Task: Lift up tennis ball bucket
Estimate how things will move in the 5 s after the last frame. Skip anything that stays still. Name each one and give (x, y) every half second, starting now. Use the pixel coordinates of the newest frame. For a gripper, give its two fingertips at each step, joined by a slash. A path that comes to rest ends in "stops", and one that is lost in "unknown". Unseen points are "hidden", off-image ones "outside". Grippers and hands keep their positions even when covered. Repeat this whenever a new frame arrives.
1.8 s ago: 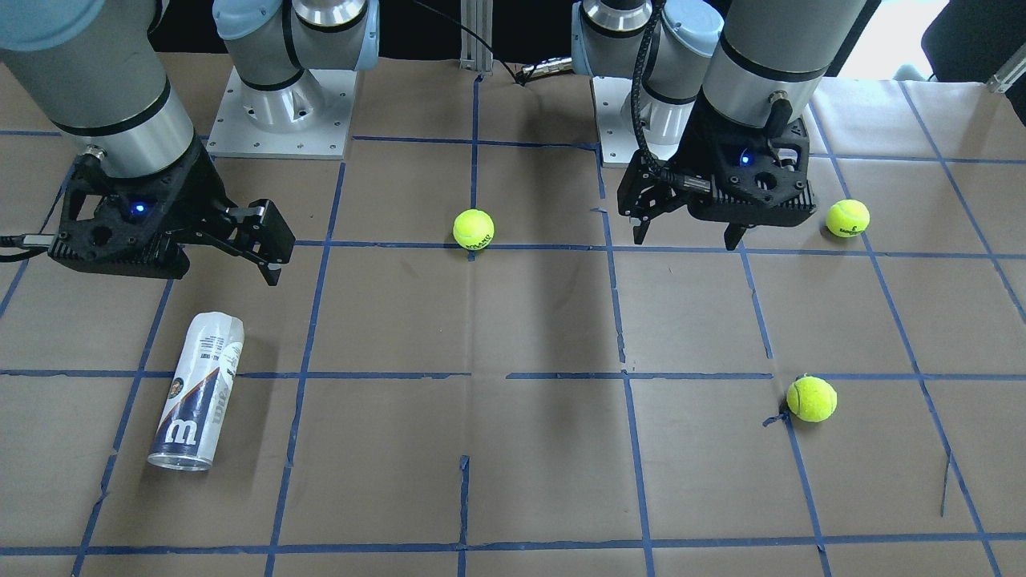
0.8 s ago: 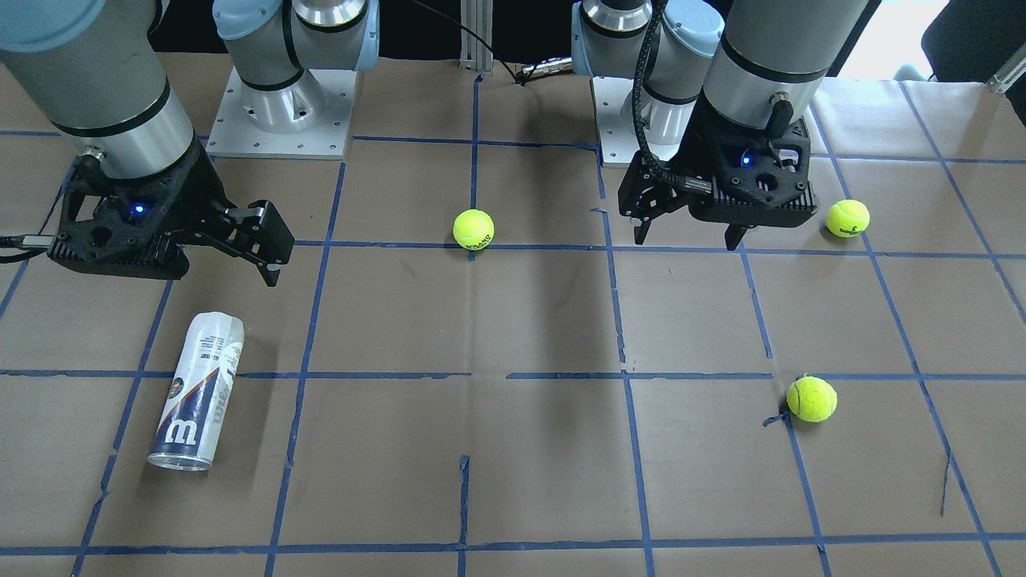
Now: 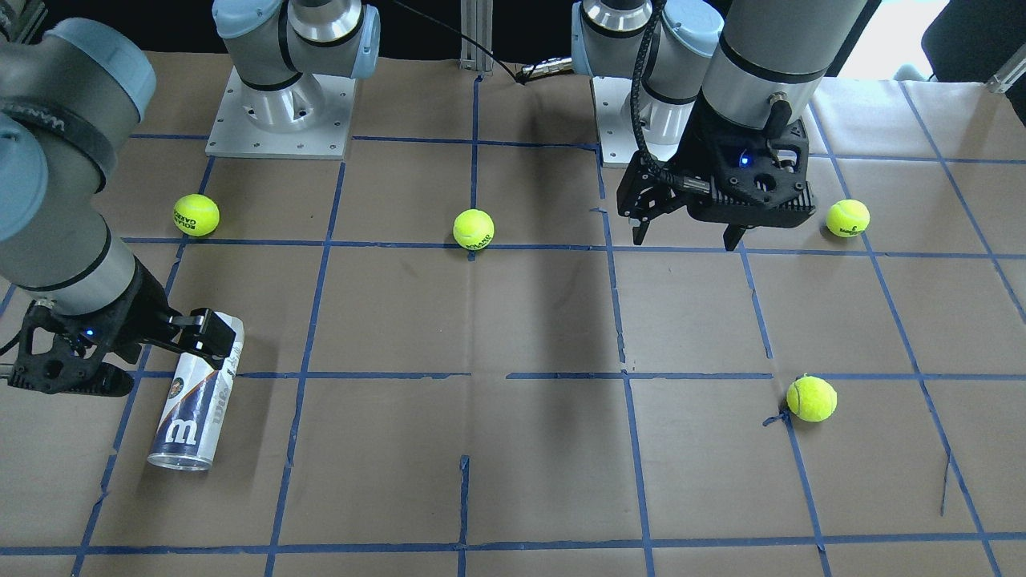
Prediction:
white and blue tennis ball can: (197, 393) (197, 393) (197, 393) (197, 393) (200, 402) (203, 415) (207, 429) (277, 443) (396, 457) (475, 468) (482, 473)
robot's right gripper: (218, 361)/(140, 355) (218, 393)/(149, 385) (218, 397)/(152, 388) (228, 396)/(164, 387) (237, 386)/(177, 379) (215, 390)/(171, 389) (251, 418)/(200, 436) (377, 441)/(343, 479) (455, 452)/(444, 496) (469, 441)/(467, 491) (463, 429)/(460, 488)

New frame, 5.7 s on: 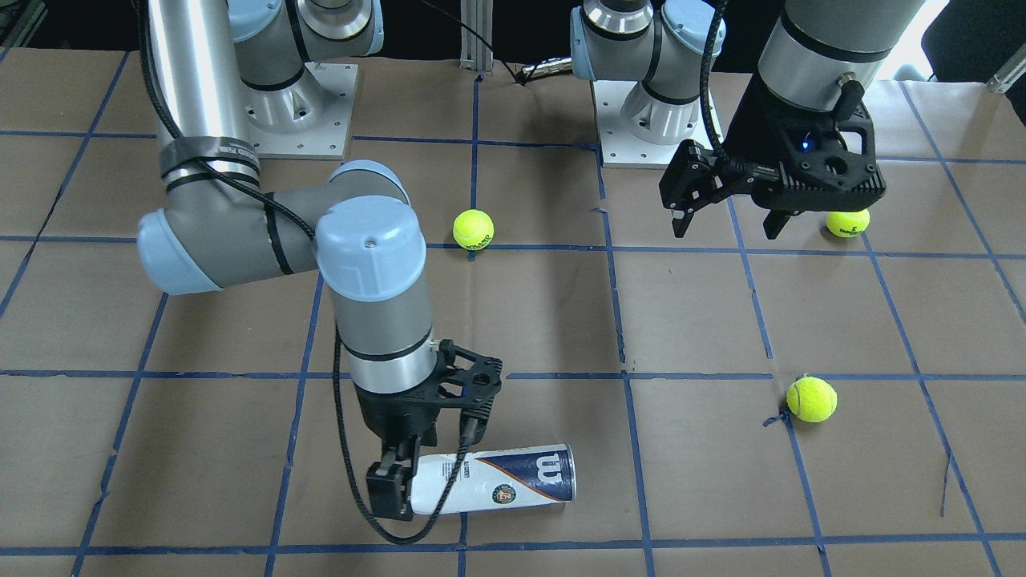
white and blue tennis ball can: (492, 481) (492, 481) (492, 482) (492, 482) (489, 485) (486, 488) (483, 492) (495, 487) (534, 491) (577, 482) (596, 465)
robot's left gripper: (764, 235)/(680, 233) (749, 268)/(669, 264) (708, 386)/(636, 382) (638, 475)/(576, 465) (593, 487)/(540, 476) (569, 486)/(521, 478) (543, 483)/(519, 481) (528, 478)/(521, 479) (541, 460)/(537, 460) (577, 451)/(572, 451) (574, 438)/(569, 437)
robot's right gripper: (412, 442)/(379, 510) (357, 388)/(278, 438) (260, 316)/(169, 334) (258, 304)/(172, 307) (257, 303)/(171, 305) (266, 302)/(182, 299) stops

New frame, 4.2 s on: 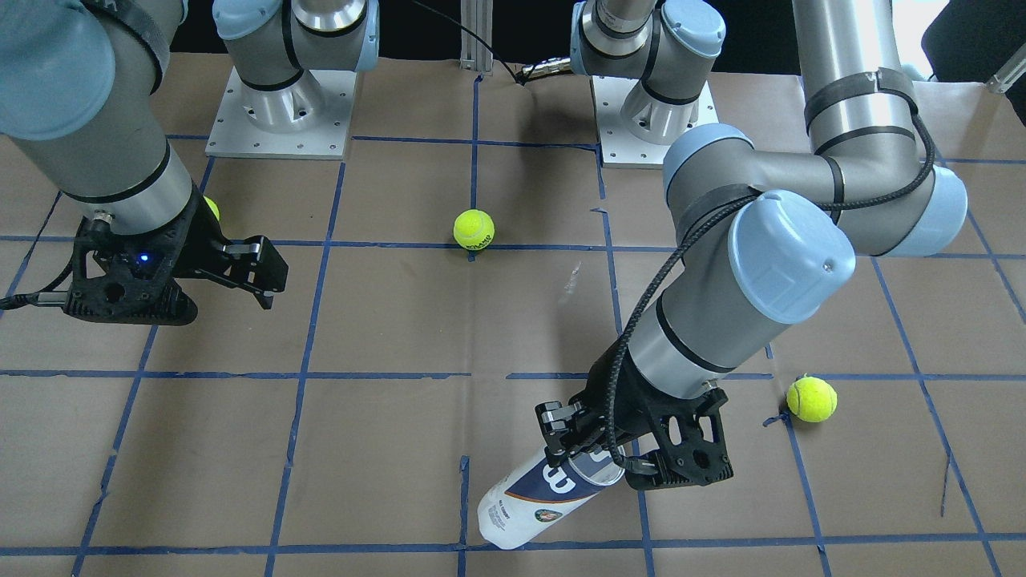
white and blue tennis ball can: (551, 494) (592, 475) (596, 460) (595, 445) stops
robot's left gripper: (549, 460)/(545, 460) (587, 442)/(582, 442) (568, 434)/(563, 433) (565, 426)/(558, 425) (604, 416)/(534, 408) (711, 302)/(624, 297) (719, 251)/(639, 247) (727, 250)/(646, 249) stops

